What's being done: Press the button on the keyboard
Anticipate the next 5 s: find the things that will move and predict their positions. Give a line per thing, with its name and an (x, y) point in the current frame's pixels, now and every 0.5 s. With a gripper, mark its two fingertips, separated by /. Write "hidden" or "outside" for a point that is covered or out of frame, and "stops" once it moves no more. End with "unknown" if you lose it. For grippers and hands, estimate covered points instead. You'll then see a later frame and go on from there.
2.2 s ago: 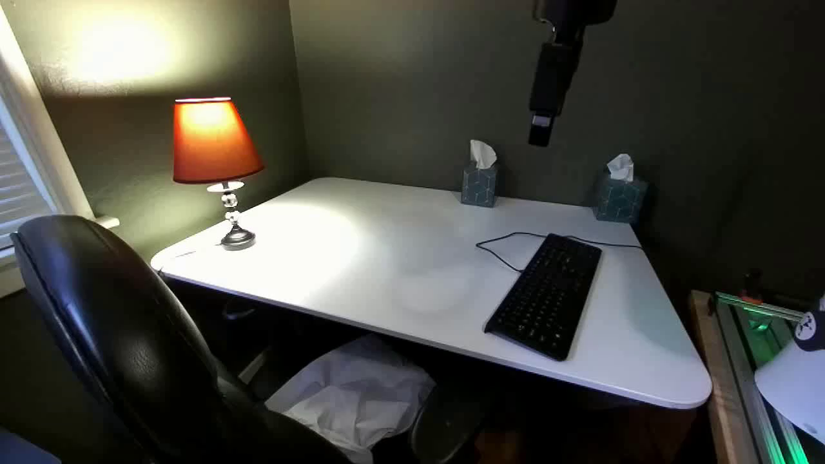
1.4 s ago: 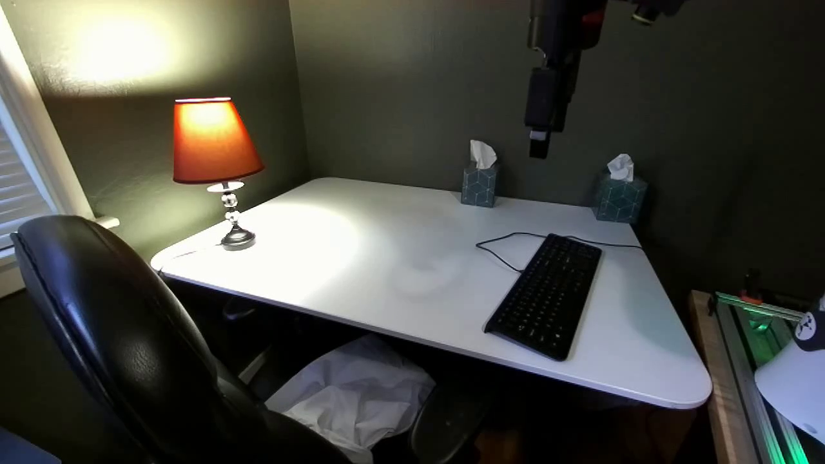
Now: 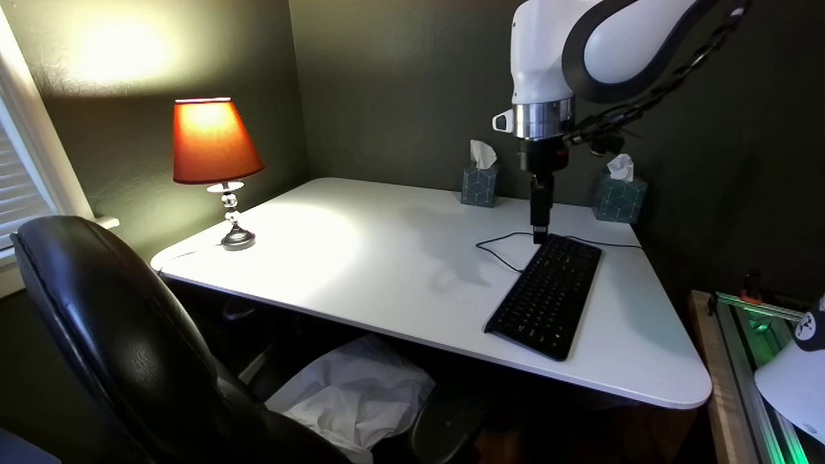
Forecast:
gripper: (543, 219)/(541, 242) (539, 227)/(541, 250) (545, 231)/(542, 254) (552, 256)/(548, 269) (541, 270)/(541, 271) (541, 277)/(541, 278) (542, 281)/(542, 282) (542, 285)/(542, 285) stops

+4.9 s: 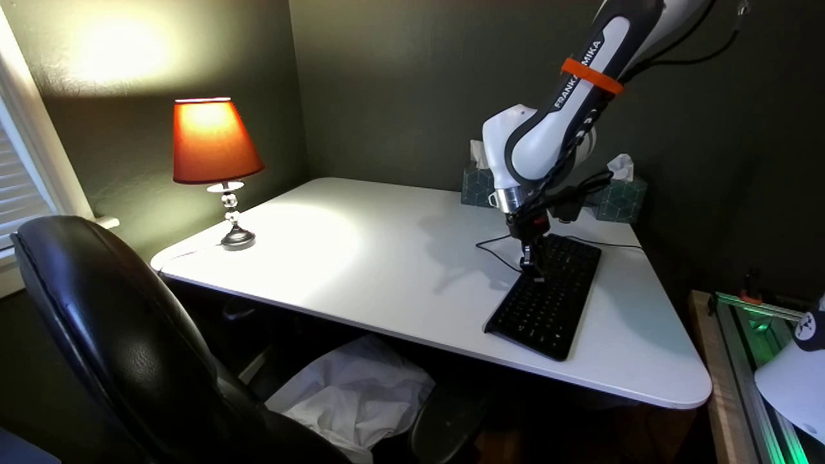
gripper: (544, 289)/(544, 290) (544, 291)/(543, 291) (542, 292)/(542, 292) (542, 293)/(541, 293) (542, 293)/(542, 293) (542, 293)/(542, 293) (542, 293)/(542, 293) (540, 290)/(540, 290) (540, 279)/(536, 287) (543, 264)/(533, 283) (548, 258)/(537, 277)

